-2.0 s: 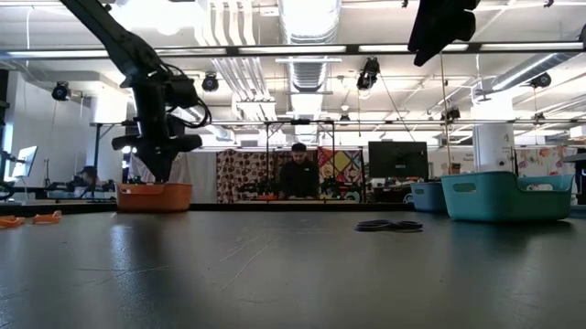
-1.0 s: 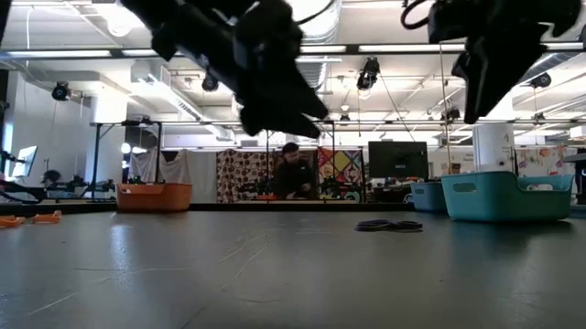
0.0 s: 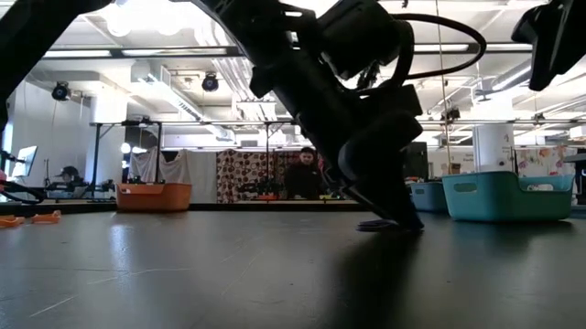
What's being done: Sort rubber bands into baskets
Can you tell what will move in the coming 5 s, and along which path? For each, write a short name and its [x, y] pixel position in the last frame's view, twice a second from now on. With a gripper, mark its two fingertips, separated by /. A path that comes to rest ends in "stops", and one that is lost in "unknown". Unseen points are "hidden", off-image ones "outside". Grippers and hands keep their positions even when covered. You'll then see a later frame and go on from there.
black rubber band: [388, 226] [371, 221] [240, 148] hidden hidden hidden hidden hidden hidden hidden hidden
orange rubber band: [44, 218] [44, 218] [44, 218] [44, 218] [44, 218] [44, 218] [44, 218] [44, 218] [44, 217] [50, 215] [95, 209]
orange rubber band: [10, 222] [10, 222] [10, 222] [10, 222] [10, 222] [10, 222] [10, 222] [10, 222] [11, 222] [18, 220] [40, 221]
left gripper: [404, 226]/[422, 229] [365, 228]/[371, 228] [231, 143]/[234, 143] [174, 171]/[178, 171] [153, 189]/[157, 189] [164, 169]/[177, 170] [136, 170]/[151, 170] [75, 196]/[87, 196] [33, 218]/[42, 217] [65, 217]/[71, 217] [117, 202]/[122, 202]
right gripper: [530, 89]/[537, 91] [499, 44]/[504, 45] [476, 16]/[482, 20] [483, 22]/[488, 25] outside outside outside outside [402, 10]/[407, 15] [402, 10]/[407, 15] [405, 23]/[410, 29]

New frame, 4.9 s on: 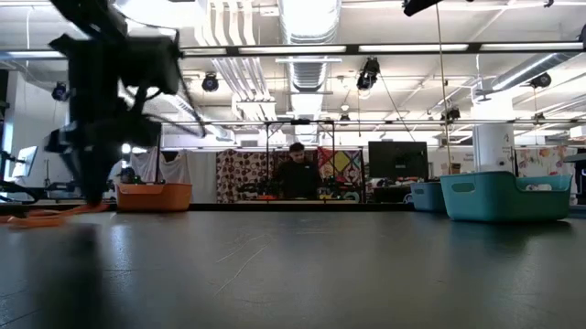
orange rubber band: [67, 211] [208, 199] [349, 187] [385, 197] [390, 206] [391, 208] [391, 210] [392, 212] [394, 215] [463, 159] [480, 153]
orange rubber band: [37, 221] [54, 221] [72, 220] stops
left gripper: [92, 206]/[96, 206] [218, 189]/[223, 188] [345, 173]/[350, 171] [380, 181]/[384, 178] [387, 189]/[392, 186] [388, 188]/[393, 183] [389, 186]/[394, 181] [377, 177]/[385, 168] [357, 162]/[369, 148] [234, 133]/[241, 128] [132, 172]/[139, 169]
right gripper: [404, 12]/[408, 16] [408, 70]/[414, 78] [412, 127]/[420, 139] [401, 175]/[409, 185] [391, 202]/[399, 210] [388, 202]/[396, 211] [386, 203]/[394, 211] [389, 202]/[396, 210] [396, 200]/[401, 207] [459, 139]/[464, 143] [484, 152]/[489, 154]

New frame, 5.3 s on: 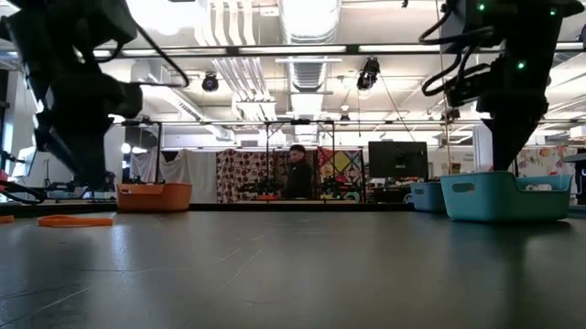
orange rubber band: [75, 220] [75, 220] [77, 220] [188, 195] [283, 200] [318, 222] [321, 225] [320, 225] [320, 225] [317, 225] [363, 179]
left gripper: [93, 190]/[103, 187] [92, 216]/[99, 214] [100, 226]/[106, 224] [205, 190]/[210, 186] [301, 189]/[305, 185] [340, 221]/[348, 218] [306, 176]/[315, 173] [221, 175]/[229, 172] [128, 190]/[135, 187] [54, 200]/[60, 198] [85, 165]/[90, 163]
right gripper: [495, 177]/[501, 178] [448, 116]/[454, 119] [417, 36]/[424, 46] [391, 60]/[398, 66] [382, 112]/[387, 116] [376, 191]/[391, 196] [355, 220]/[367, 226] [339, 223]/[350, 231] [326, 222]/[337, 231] [320, 224]/[327, 230] [353, 161]/[358, 165]

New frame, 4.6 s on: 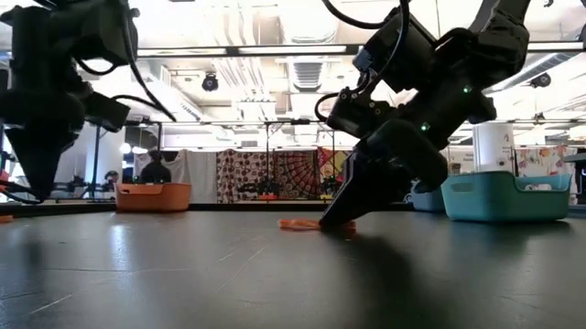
orange rubber band: [317, 225] [375, 167] [433, 120] [496, 158] hidden hidden hidden hidden hidden hidden hidden
orange rubber band: [6, 218] [6, 218] [6, 218] [6, 218] [6, 218] [6, 218] [6, 218] [6, 218] [6, 218] hidden [181, 197]
left gripper: [40, 202]/[46, 200] [96, 155]/[102, 154] [102, 162]/[109, 159] [116, 166]/[125, 162] [106, 154]/[118, 148] [90, 159]/[108, 155] [69, 181]/[88, 185] [31, 195]/[42, 201] [3, 209]/[7, 216] [1, 219]/[5, 222] [160, 192]/[164, 191]
right gripper: [320, 224]/[325, 229] [361, 145]/[366, 149] [426, 112]/[431, 115] [489, 150]/[495, 152] [500, 176]/[508, 178] [494, 136]/[501, 139] [464, 80]/[470, 82] [451, 67]/[456, 70] [458, 83]/[464, 86] [458, 82]/[463, 86] [419, 72]/[424, 75]

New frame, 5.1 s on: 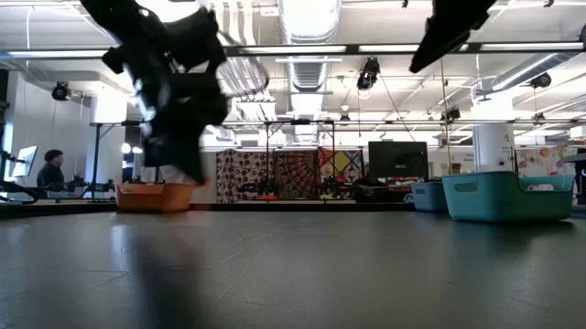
orange rubber band: [181, 197] [316, 125] [318, 155] [266, 208] [259, 221] [280, 220] [391, 166] hidden hidden hidden hidden
left gripper: [200, 186]/[204, 184] [309, 111]/[312, 107] [306, 141]/[309, 136] [245, 204]/[253, 197] [179, 216]/[188, 209] [157, 201]/[164, 196] [177, 199]/[185, 192] [185, 181]/[193, 174] [181, 150]/[189, 142] [190, 127]/[200, 104] [196, 121]/[203, 110]
right gripper: [409, 69]/[414, 73] [343, 42]/[343, 60] [328, 132]/[333, 145] [278, 188]/[293, 197] [244, 220]/[262, 220] [276, 222]/[286, 220] [395, 160]/[400, 161] [489, 155]/[495, 155] [534, 176]/[541, 177] [550, 66]/[556, 68] outside

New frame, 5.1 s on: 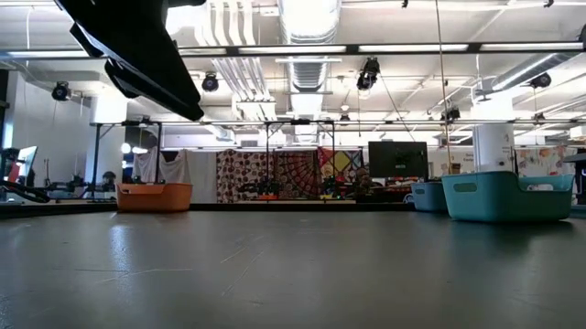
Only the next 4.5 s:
green rubber band: hidden hidden hidden [335, 218] [258, 219] [299, 180] [384, 155] hidden hidden hidden
left gripper: [197, 121]/[203, 113] [158, 133]/[168, 127] [119, 145]/[134, 141] [81, 157]/[99, 155] [43, 152]/[59, 148] [20, 166]/[32, 161] [29, 181]/[39, 176] [71, 196]/[84, 191] [77, 191]/[89, 187] [73, 181]/[83, 178]
right gripper: outside outside outside [303, 211]/[309, 214] [238, 218]/[245, 220] [292, 172]/[297, 173] [384, 144]/[387, 144] [423, 179]/[427, 179] [414, 158]/[424, 159] [397, 120]/[414, 122]

